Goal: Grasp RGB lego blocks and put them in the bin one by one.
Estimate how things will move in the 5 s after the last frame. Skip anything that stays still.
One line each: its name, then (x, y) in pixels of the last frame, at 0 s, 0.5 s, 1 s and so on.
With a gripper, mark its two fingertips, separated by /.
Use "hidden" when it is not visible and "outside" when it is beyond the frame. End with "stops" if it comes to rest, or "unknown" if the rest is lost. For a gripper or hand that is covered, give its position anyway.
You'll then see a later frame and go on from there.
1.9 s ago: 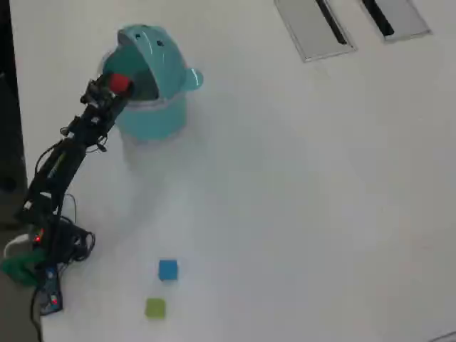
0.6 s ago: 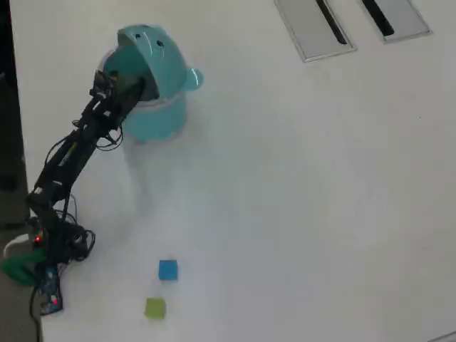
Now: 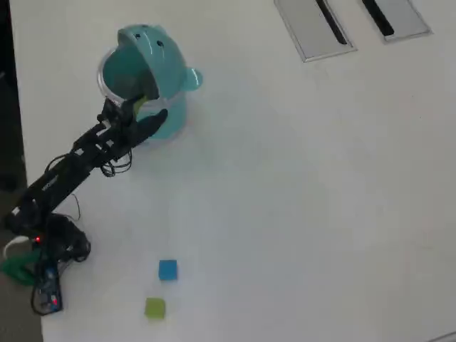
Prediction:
gripper: (151, 97)/(163, 107) (164, 138)/(171, 153) (168, 174)/(171, 190) (174, 225)/(170, 241) (167, 254)/(158, 270) (157, 269)/(148, 284) (153, 280)/(145, 295) (153, 292)/(144, 307) (157, 299)/(149, 314) (162, 305)/(154, 320) (162, 313)/(158, 322)

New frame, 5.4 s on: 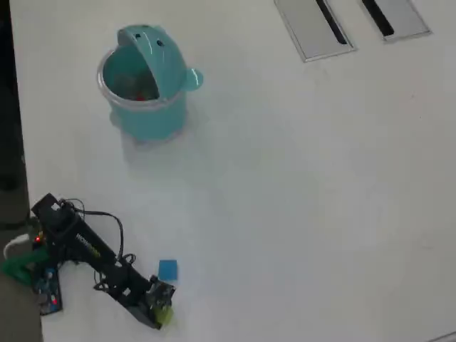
green block: (162, 314) (169, 280) (166, 246) (164, 209) (131, 138) (108, 94) hidden hidden hidden hidden hidden
gripper: (169, 312)/(165, 321) (178, 285)/(174, 294) (178, 246)/(175, 254) (172, 208)/(172, 216) (142, 130)/(147, 136) (106, 88)/(114, 92) (111, 66)/(119, 68) (119, 65)/(130, 68) (127, 77)/(140, 82) (136, 117)/(147, 127) (144, 162)/(150, 174)

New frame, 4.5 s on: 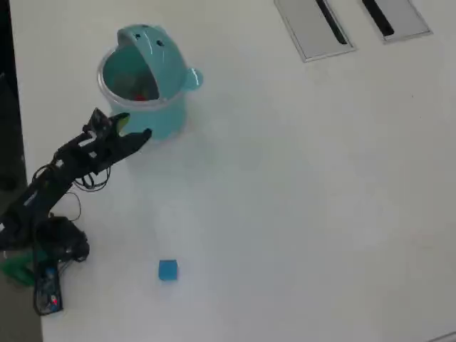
blue block: (168, 270) (168, 270) (168, 270) (168, 270) (168, 270) (168, 270) (168, 270) hidden hidden (186, 222) (178, 181)
gripper: (136, 117)/(147, 127) (144, 162)/(150, 174) (149, 189)/(153, 202) (157, 219)/(159, 233) (163, 248)/(163, 262) (159, 254)/(160, 268) (158, 254)/(160, 269) (167, 264)/(168, 279) (173, 274)/(173, 283) (181, 260)/(182, 268) (181, 171)/(184, 179)

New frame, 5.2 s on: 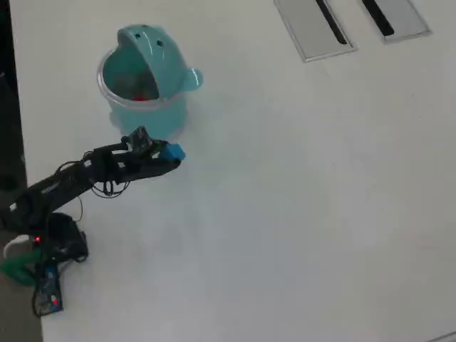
red block: (140, 102) (140, 102) (140, 102) (143, 98) (148, 95) stops
blue block: (173, 155) (131, 108) (120, 72) hidden hidden hidden hidden hidden hidden hidden hidden
gripper: (173, 149)/(178, 156) (129, 102)/(136, 106) (115, 63)/(124, 66) (117, 61)/(126, 62) (116, 60)/(126, 61) (122, 64)/(134, 70) (130, 79)/(143, 91) (145, 109)/(155, 123) (155, 138)/(163, 151) (161, 172)/(165, 183) (151, 186)/(155, 196)

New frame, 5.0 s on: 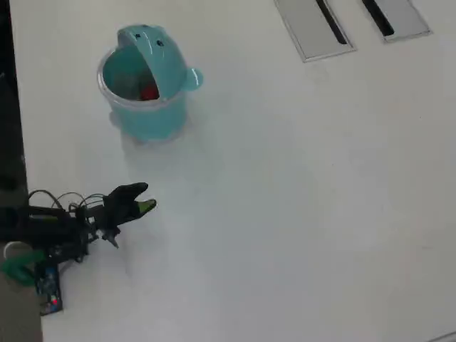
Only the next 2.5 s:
gripper: (151, 186)/(155, 196) (149, 191)/(152, 200) (153, 199)/(153, 208) (153, 207)/(149, 216) (152, 214)/(145, 222) (151, 214)/(144, 223)

